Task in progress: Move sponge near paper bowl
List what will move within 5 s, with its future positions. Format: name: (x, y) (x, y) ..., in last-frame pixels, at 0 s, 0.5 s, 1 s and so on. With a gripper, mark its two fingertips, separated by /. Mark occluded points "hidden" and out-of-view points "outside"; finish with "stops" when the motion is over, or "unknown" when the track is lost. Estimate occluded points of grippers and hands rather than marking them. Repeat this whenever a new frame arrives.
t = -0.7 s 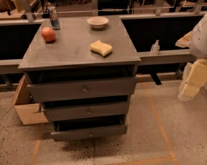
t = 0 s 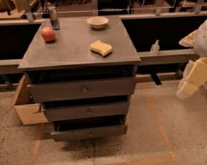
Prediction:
robot gripper: (180, 96)/(180, 43) (168, 63)/(171, 33) (156, 31)/(162, 24) (136, 22)/(140, 17) (126, 23)/(130, 17) (118, 25)/(122, 19) (105, 31)/(110, 25) (97, 38)/(103, 31) (94, 48)/(102, 39) (92, 55)/(103, 44) (94, 55)/(105, 44)

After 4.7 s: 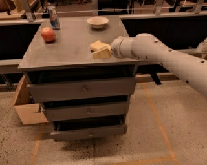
yellow sponge: (101, 48) (101, 48) (100, 47) (99, 45) (98, 35) (103, 30) (104, 29) (104, 31) (103, 33) (104, 34) (104, 34)
robot gripper: (93, 56)/(104, 44) (94, 55)/(105, 44) (96, 53)/(106, 44) (97, 50)/(105, 42) (97, 39)/(105, 32) (102, 33)/(107, 27) (103, 32)/(108, 25) (102, 34)/(108, 27) (101, 34)/(108, 27) (99, 36)/(109, 29) (105, 30)/(112, 25)

